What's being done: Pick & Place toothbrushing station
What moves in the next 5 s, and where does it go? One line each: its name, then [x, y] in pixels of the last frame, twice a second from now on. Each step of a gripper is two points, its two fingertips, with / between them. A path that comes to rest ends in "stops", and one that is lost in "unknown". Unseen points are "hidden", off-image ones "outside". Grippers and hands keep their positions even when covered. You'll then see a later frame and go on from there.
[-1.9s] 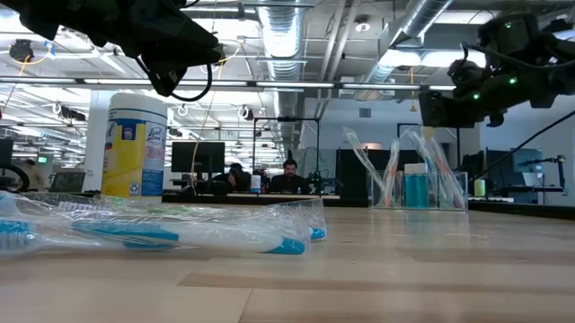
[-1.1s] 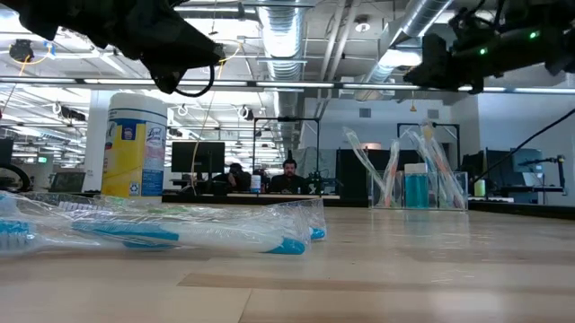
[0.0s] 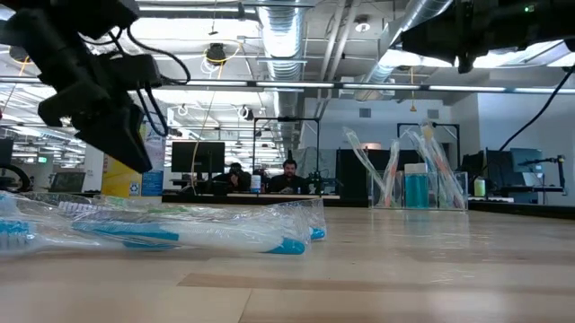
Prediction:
wrapped green toothbrush: [175, 212] [175, 212] [175, 212] [174, 211] [194, 192] [240, 138] [268, 88] [283, 59] stops
robot's left gripper: [150, 169]/[146, 171] [121, 202]/[113, 208] [111, 210]/[101, 217] [99, 216]/[95, 218] [119, 186]/[118, 186] [174, 109]/[174, 109] [202, 58]/[202, 58] [221, 29]/[221, 29] [223, 26]/[223, 26] [226, 20]/[226, 20] [226, 19]/[226, 19]
robot's right gripper: [401, 38]/[403, 46] [401, 38]/[403, 46] [401, 39]/[403, 46] [401, 39]/[403, 46] [400, 42]/[402, 49] [375, 45]/[377, 50] [335, 41]/[337, 44] [306, 29]/[308, 30] [275, 43]/[280, 40] [262, 57]/[270, 48] [248, 43]/[252, 38]

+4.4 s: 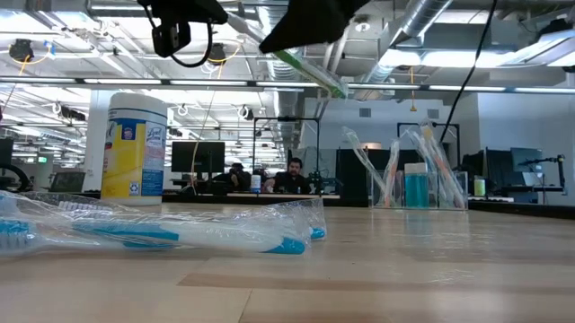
wrapped green toothbrush: [287, 57] [286, 58] [285, 60] [285, 63] [292, 80] [317, 90] [348, 93] [367, 100] [380, 116] [381, 135] [378, 158]
robot's left gripper: [225, 21]/[225, 21] [226, 19]/[226, 19] [225, 19]/[226, 19] [226, 23]/[226, 20] [226, 21]/[226, 10] [218, 24]/[218, 13] [221, 24]/[221, 13] [233, 47]/[233, 37] [245, 67]/[245, 58] [248, 65]/[248, 55] [248, 64]/[248, 55]
robot's right gripper: [265, 48]/[272, 41] [248, 44]/[253, 39] [250, 41]/[251, 40] [251, 45]/[251, 45] [260, 60]/[260, 60] [279, 78]/[279, 78] [326, 63]/[326, 63] [356, 73]/[356, 73] [374, 90]/[374, 90] [379, 108]/[379, 108] [372, 133]/[372, 133]

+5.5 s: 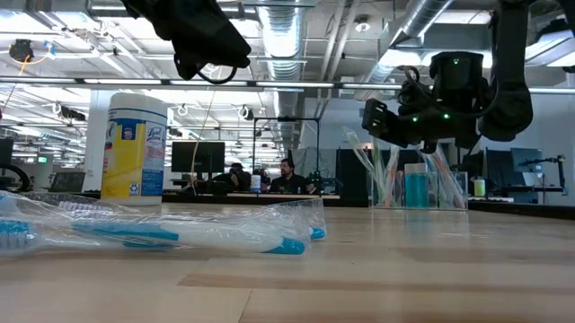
wrapped green toothbrush: [378, 160] [379, 162] [380, 164] [383, 166] [386, 167] stops
wrapped blue toothbrush: [148, 230] [148, 230] [148, 230] [148, 230] [148, 230] [148, 230] [148, 230] [148, 230] [148, 230] [148, 230] [146, 184]
robot's left gripper: [248, 64]/[248, 54] [245, 60]/[245, 50] [244, 59]/[244, 48] [243, 62]/[243, 52] [226, 92]/[225, 83] [155, 130]/[150, 120] [45, 140]/[19, 125] outside outside outside outside
robot's right gripper: [370, 134]/[372, 134] [367, 136]/[375, 139] [367, 134]/[379, 138] [369, 122]/[383, 125] [363, 103]/[375, 107] [356, 96]/[367, 99] stops

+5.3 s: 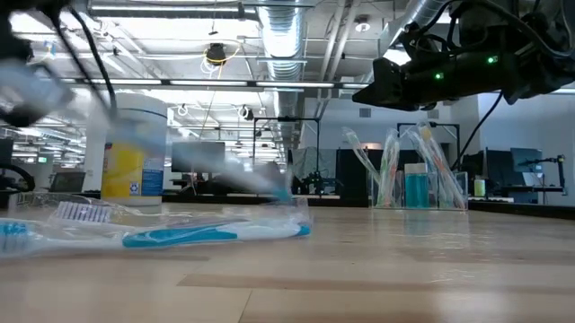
wrapped blue toothbrush: [144, 138] [207, 62] [256, 79] [278, 86] [282, 85] [277, 89] [269, 94] [275, 98] [298, 99] [330, 100] [357, 112]
robot's left gripper: outside [109, 11]/[109, 11] [212, 26]/[212, 26] [231, 44]/[231, 44] [234, 38]/[234, 38] [234, 35]/[234, 35] [233, 34]/[233, 34] [233, 36]/[233, 32] [229, 8]/outside [226, 4]/outside [223, 15]/[220, 2]
robot's right gripper: [353, 99]/[363, 101] [352, 98]/[361, 101] [330, 91]/[337, 91] [308, 60]/[312, 60] [291, 62]/[295, 60] [249, 72]/[255, 65] [249, 78]/[250, 77] [251, 80]/[251, 79] [276, 79]/[277, 79] [321, 73]/[321, 73] [350, 93]/[351, 93]

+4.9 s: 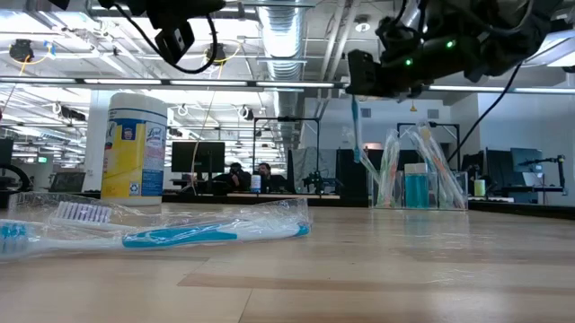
wrapped blue toothbrush: [355, 110] [365, 118] [374, 128] [378, 144] [386, 159] [389, 162] stops
robot's left gripper: [224, 5]/outside [216, 41]/[214, 29] [210, 40]/[207, 27] [211, 37]/[207, 24] [212, 38]/[209, 25] [212, 38]/[209, 26] [212, 38]/[209, 26] [212, 38]/[209, 25] [212, 39]/[209, 26] [211, 38]/[208, 25] [191, 18]/[185, 2]
robot's right gripper: [347, 90]/[347, 90] [358, 100]/[358, 100] [370, 112]/[370, 112] [374, 126]/[374, 126] [383, 141]/[383, 141] [384, 145]/[388, 146] [381, 147]/[386, 148] [378, 146]/[388, 148] [380, 128]/[396, 132] [381, 94]/[394, 101] [375, 68]/[380, 80]

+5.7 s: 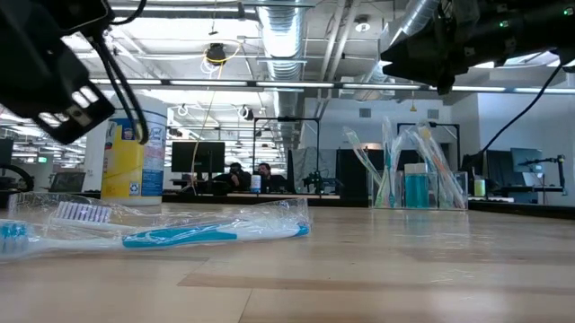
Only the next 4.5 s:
wrapped purple toothbrush: [172, 219] [172, 219] [172, 219] [175, 219] [180, 219] [185, 218] [189, 178] [223, 124] [274, 83] [311, 56]
robot's left gripper: [66, 106]/[45, 87] [57, 117]/[36, 98] [43, 157]/[19, 139] [38, 222]/[3, 206] [68, 235]/[45, 227] [56, 237]/[53, 237] [63, 164]/[63, 164] [157, 57]/[157, 57] [217, 28]/[217, 28] outside
robot's right gripper: [381, 58]/[383, 69] [382, 60]/[383, 69] [382, 61]/[383, 70] [382, 61]/[383, 70] [382, 61]/[383, 70] [382, 62]/[383, 71] [382, 63]/[383, 72] [383, 64]/[383, 73] [384, 60]/[383, 68] [366, 61]/[365, 67]

